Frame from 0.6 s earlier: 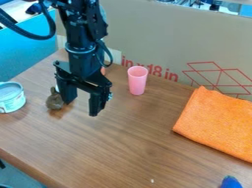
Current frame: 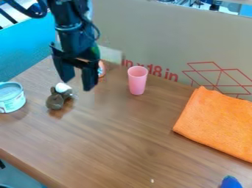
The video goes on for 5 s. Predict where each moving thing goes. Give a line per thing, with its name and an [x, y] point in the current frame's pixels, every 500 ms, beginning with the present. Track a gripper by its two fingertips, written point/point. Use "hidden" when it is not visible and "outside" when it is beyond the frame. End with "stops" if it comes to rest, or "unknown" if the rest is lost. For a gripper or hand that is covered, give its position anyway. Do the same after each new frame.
brown and white plush toy: [59, 97] [59, 97] [59, 97] [61, 98] [62, 86] [60, 57] [54, 52] [46, 62] [44, 67] [43, 72] [42, 75]
black robot gripper: [67, 81]/[88, 89] [60, 86]/[81, 94] [53, 91]/[73, 98] [53, 97]/[71, 103] [56, 87]/[72, 91] [54, 57]/[70, 61] [47, 53]/[63, 57] [39, 63]/[54, 65] [36, 68]/[52, 70] [34, 73]/[51, 74] [28, 78]/[51, 78]

